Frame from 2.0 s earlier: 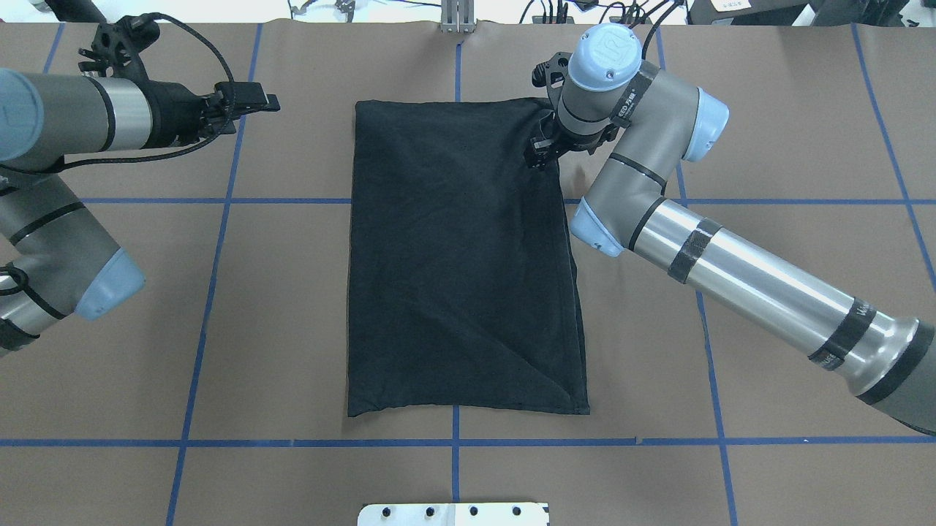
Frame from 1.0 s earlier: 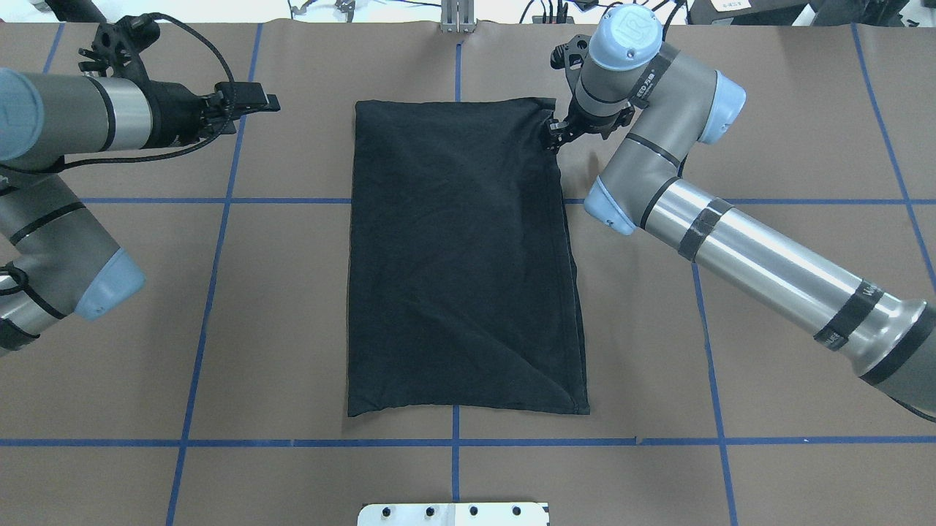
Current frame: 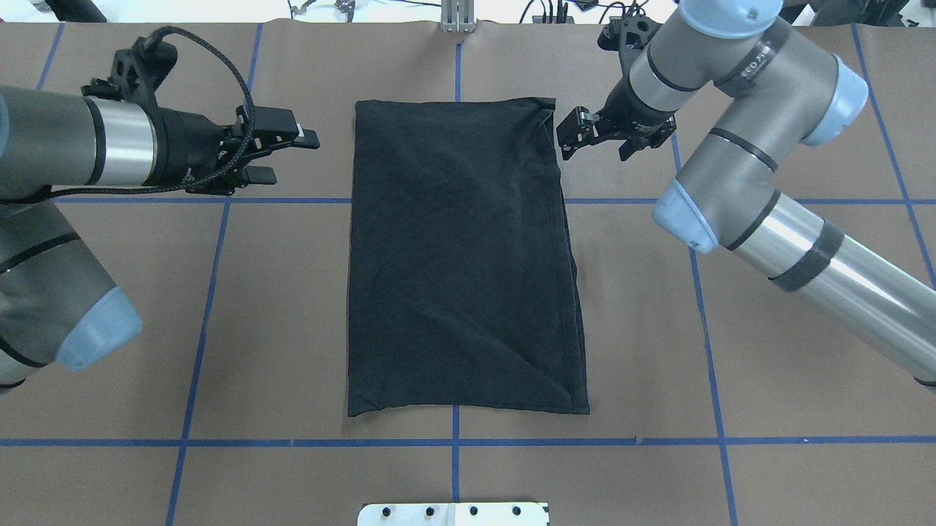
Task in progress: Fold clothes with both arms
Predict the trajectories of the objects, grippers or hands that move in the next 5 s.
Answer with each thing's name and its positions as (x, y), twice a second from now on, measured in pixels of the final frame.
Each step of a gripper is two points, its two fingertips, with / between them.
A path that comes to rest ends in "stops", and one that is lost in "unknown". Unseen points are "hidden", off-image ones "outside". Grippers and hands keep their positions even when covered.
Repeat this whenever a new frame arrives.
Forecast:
robot's left gripper: (301, 210)/(340, 174) (349, 308)/(387, 271) (341, 367)/(380, 336) (343, 396)/(383, 367) (345, 415)/(387, 388) (347, 419)/(388, 393) (353, 419)/(389, 397) (361, 415)/(385, 400) (375, 404)/(376, 403) (378, 398)/(380, 397) (382, 395)/(383, 395)
robot's right gripper: (574, 169)/(628, 173) (599, 204)/(655, 215) (600, 211)/(656, 226) (600, 212)/(656, 227) (599, 212)/(656, 228) (600, 212)/(656, 227) (600, 213)/(657, 228) (601, 213)/(657, 228) (599, 220)/(656, 237) (557, 262)/(612, 288) (523, 327)/(577, 348)

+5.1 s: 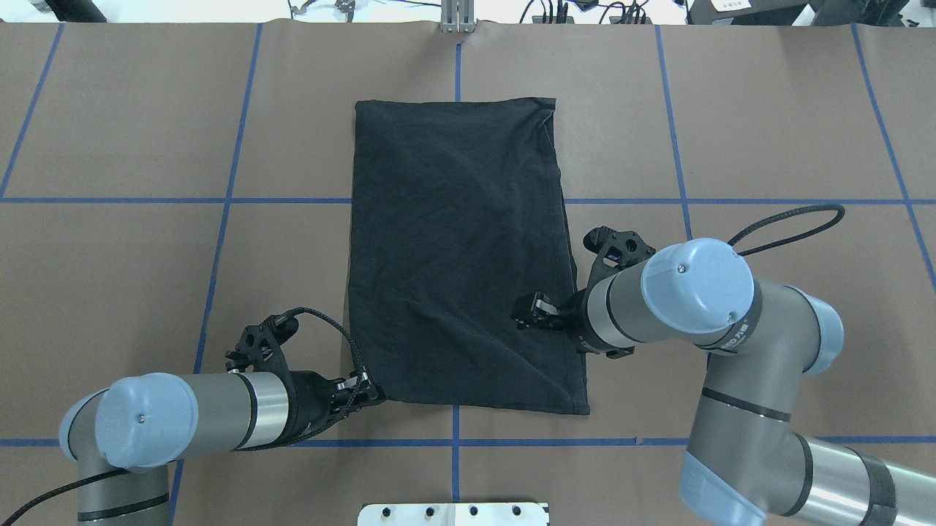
robot's right gripper: (524, 331)/(578, 352) (532, 358)/(586, 377) (540, 361)/(593, 381) (540, 373)/(592, 396) (539, 379)/(591, 404) (541, 380)/(592, 405) (540, 382)/(591, 406) (545, 387)/(583, 405) (545, 389)/(576, 404) (546, 392)/(571, 404) (551, 397)/(561, 401)

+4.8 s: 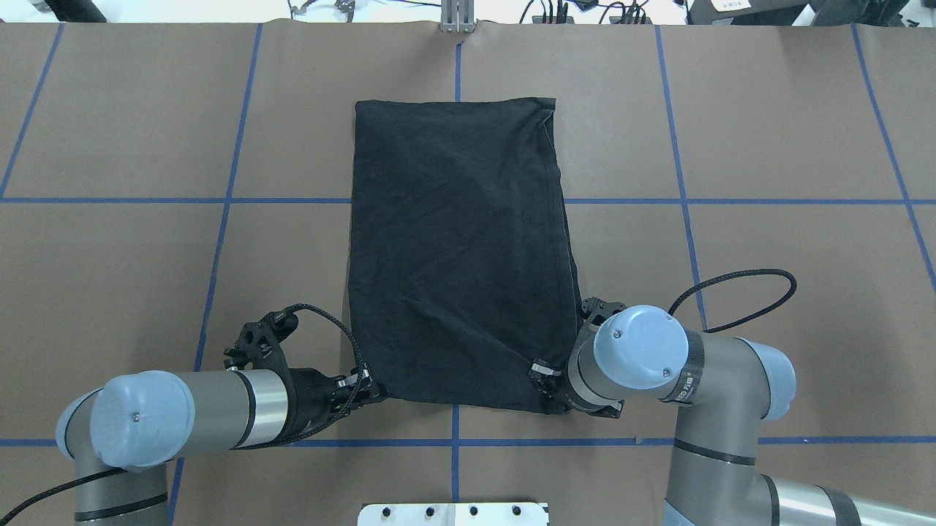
black garment: (462, 260) (461, 259) (460, 261) (460, 282) (460, 310) (458, 287) (458, 250) (455, 236) (451, 225) (445, 214) (439, 203)
robot's left gripper: (384, 393)/(385, 392) (384, 393)/(385, 392) (384, 390)/(386, 390) (382, 414)/(383, 413) (380, 462)/(382, 461) (378, 396)/(379, 395) (371, 242)/(372, 241) (360, 178)/(362, 177) (368, 160)/(369, 159) (365, 147)/(366, 146) (347, 121)/(349, 120)
robot's right gripper: (549, 395)/(567, 404) (550, 394)/(552, 395) (549, 388)/(551, 389) (560, 419)/(562, 420) (564, 453)/(566, 454) (570, 380)/(573, 382) (561, 276)/(563, 277) (549, 199)/(551, 201) (543, 161)/(544, 162) (530, 145)/(532, 146) (526, 138)/(528, 139)

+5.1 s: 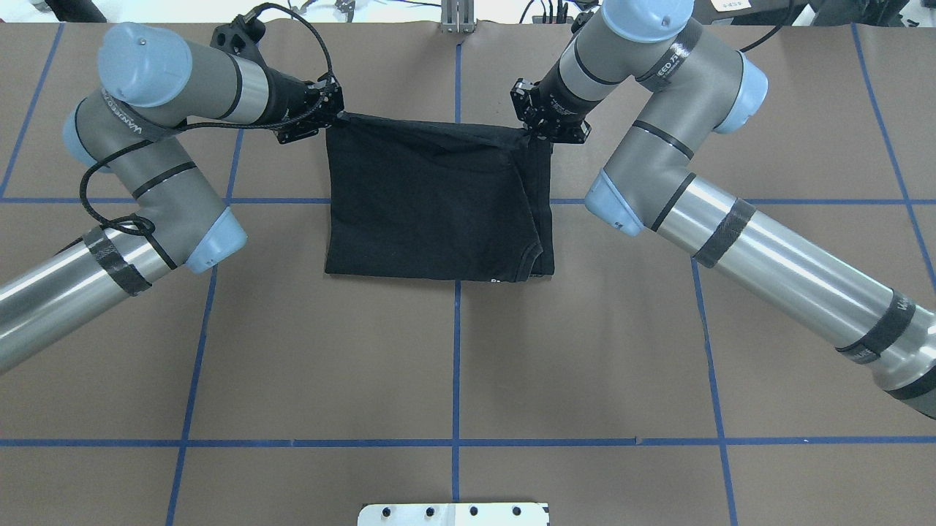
robot's left gripper: (347, 121)/(348, 120) (356, 116)/(357, 115) (350, 113)/(371, 93) (333, 116)/(369, 79) (288, 121)/(326, 88) (183, 102)/(230, 81) (40, 80)/(97, 71) outside/(22, 66) outside outside outside
robot's right gripper: (527, 138)/(528, 139) (529, 137)/(530, 138) (524, 123)/(541, 135) (520, 104)/(563, 136) (553, 89)/(599, 119) (700, 100)/(755, 112) (816, 127)/(875, 126) (935, 170)/outside outside outside outside

